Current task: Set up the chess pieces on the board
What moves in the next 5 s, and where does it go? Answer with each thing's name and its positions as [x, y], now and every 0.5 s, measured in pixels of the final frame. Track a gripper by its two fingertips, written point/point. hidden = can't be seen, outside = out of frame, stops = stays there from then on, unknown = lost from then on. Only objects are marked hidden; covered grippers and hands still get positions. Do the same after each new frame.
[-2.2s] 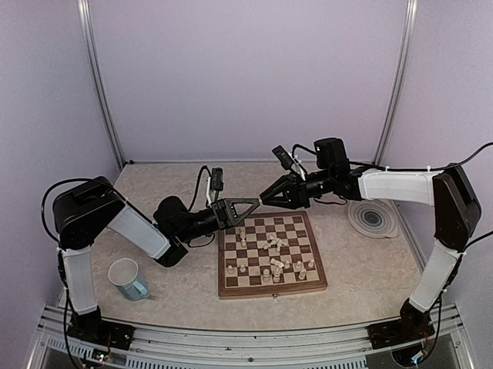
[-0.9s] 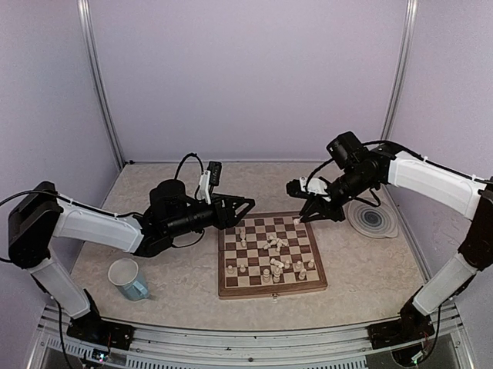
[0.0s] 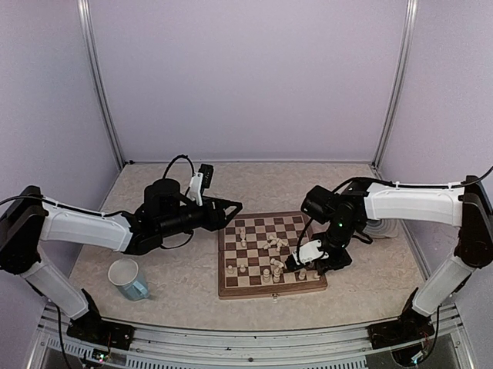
cream chess pawn: [243, 243] [243, 243] [243, 243] [243, 243] [243, 243] [243, 243] [243, 243] hidden [238, 235] [241, 225] [239, 219]
cream chess bishop: [242, 234] [242, 234] [242, 234] [242, 234] [242, 234] [242, 234] hidden hidden [245, 237] [248, 227] [246, 221]
robot's left gripper: [229, 203]/[241, 206] [230, 203]/[241, 206] [231, 206]/[242, 209] [232, 207]/[243, 210] [224, 210]/[238, 212] [205, 206]/[220, 205] [202, 213]/[216, 211] [202, 213]/[217, 211] [204, 212]/[218, 210] [218, 217]/[228, 211] [231, 218]/[236, 213]
robot's right gripper: [320, 273]/[318, 270] [315, 273]/[314, 269] [315, 275]/[311, 267] [312, 274]/[308, 266] [286, 227]/[286, 218] [248, 233]/[251, 221] [239, 238]/[246, 225] [243, 242]/[248, 232] [247, 242]/[248, 239] [254, 228]/[254, 225] [251, 225]/[252, 222]

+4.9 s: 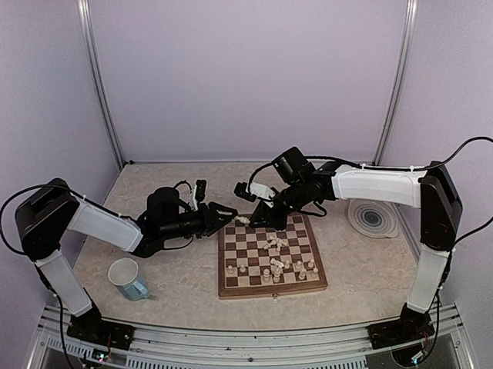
cream chess pawn: [239, 219] [239, 219] hidden hidden hidden hidden hidden hidden hidden [253, 269] [253, 269]
cream chess bishop: [246, 221] [246, 221] [276, 219] [293, 210] [297, 208] [297, 208] [297, 208] [297, 208] [297, 208] [298, 208] [300, 207]
robot's left gripper: [230, 218]/[236, 212] [236, 218]/[237, 216] [246, 209]/[248, 209] [259, 236]/[261, 237] [259, 259]/[261, 262] [258, 265]/[260, 267] [257, 265]/[259, 267] [254, 264]/[259, 271] [256, 241]/[264, 249] [271, 239]/[276, 249] [272, 252]/[275, 262]
robot's right gripper: [251, 225]/[252, 222] [251, 226]/[251, 223] [283, 232]/[284, 229] [298, 212]/[299, 209] [299, 211]/[301, 208] [299, 211]/[300, 208] [299, 211]/[300, 208] [299, 211]/[300, 209] [299, 211]/[300, 209] [299, 212]/[301, 209] [304, 210]/[305, 207]

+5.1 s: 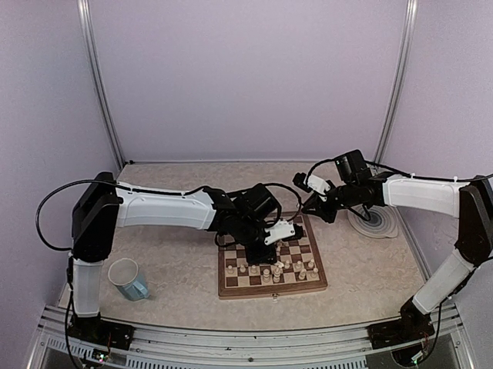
cream chess bishop: [301, 207] [301, 207] [301, 207] [298, 210] [295, 215] [292, 218] [290, 220] [292, 220] [291, 217] [291, 205] [293, 194]
cream chess knight: [277, 263] [277, 264] [264, 247] hidden [249, 241] stops
robot's left gripper: [273, 252]/[275, 263] [273, 259]/[275, 268] [257, 247]/[259, 252] [246, 240]/[249, 246] [252, 226]/[260, 234] [280, 205]/[288, 204] [284, 216]/[292, 216] [288, 220]/[291, 219] [282, 217]/[284, 216] [288, 187]/[289, 186] [289, 186]/[290, 185]
robot's right gripper: [304, 210]/[305, 207] [304, 210]/[305, 207] [304, 210]/[305, 208] [300, 214]/[301, 211] [298, 219]/[299, 216] [292, 226]/[293, 223] [293, 224]/[293, 221] [293, 224]/[293, 221] [318, 187]/[318, 180] [303, 196]/[298, 192] [299, 193]/[296, 191]

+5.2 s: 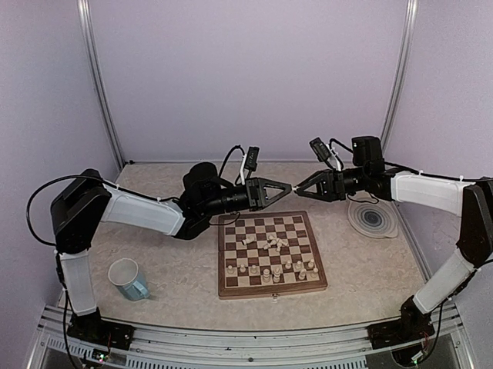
cream chess bishop: [293, 188] [294, 188] [293, 198] [286, 259] [292, 274] stops
robot's left gripper: [289, 190]/[290, 189] [288, 193]/[291, 191] [238, 163]/[249, 162] [198, 148]/[213, 147] [192, 146]/[207, 146] [193, 147]/[208, 147] [195, 149]/[210, 149] [198, 153]/[212, 153] [222, 202]/[237, 208] [236, 228]/[248, 238] [237, 238]/[245, 245]
robot's right gripper: [299, 192]/[296, 190] [297, 189]/[297, 189] [295, 202]/[295, 199] [290, 267]/[289, 263] [295, 278]/[294, 274] [293, 276]/[292, 272] [293, 278]/[290, 271] [292, 279]/[288, 270] [295, 226]/[294, 214] [299, 212]/[301, 203] [299, 212]/[301, 202]

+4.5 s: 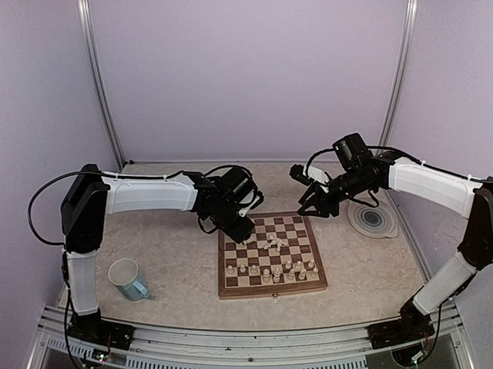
cream chess knight: [249, 241] hidden hidden hidden [267, 211] hidden hidden hidden [241, 278] stops
robot's left gripper: [236, 228]/[248, 238] [237, 238]/[245, 245] [243, 238]/[249, 243] [245, 240]/[248, 243] [264, 213]/[268, 216] [267, 213]/[271, 217] [261, 210]/[272, 219] [188, 158]/[206, 162] [171, 162]/[190, 164] stops
robot's right gripper: [299, 212]/[301, 203] [299, 212]/[301, 202] [299, 212]/[300, 202] [294, 196]/[298, 188] [274, 209]/[276, 206] [270, 209]/[270, 209] [270, 210]/[270, 210] [255, 234]/[255, 231] [237, 270]/[236, 267] [242, 279]/[242, 276] [242, 280]/[242, 277]

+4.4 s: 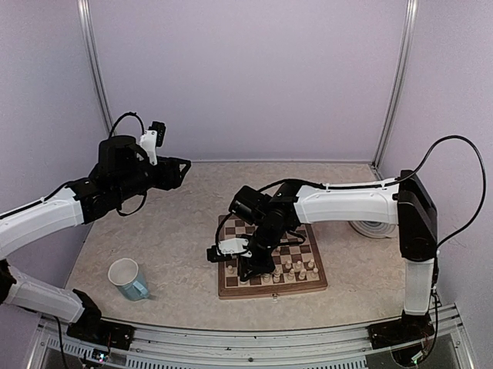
cream chess pawn: hidden hidden [267, 246] [267, 246] [267, 246] [267, 246] [267, 246] [267, 246] [269, 248] [266, 248] [263, 235]
robot's left gripper: [170, 161]/[189, 163] [171, 161]/[190, 164] [173, 162]/[191, 165] [183, 171]/[201, 175] [227, 204]/[242, 211] [244, 223]/[257, 225] [249, 231]/[260, 233] [235, 230]/[247, 232] [234, 233]/[246, 235] [242, 235]/[252, 237] [248, 234]/[257, 235]
robot's right gripper: [242, 279]/[241, 276] [242, 280]/[242, 277] [242, 282]/[241, 273] [248, 229]/[248, 219] [295, 238]/[297, 231] [286, 245]/[288, 237] [283, 247]/[285, 239] [276, 243]/[275, 234] [275, 249]/[274, 242] [272, 248]/[272, 244] [268, 237]/[268, 233]

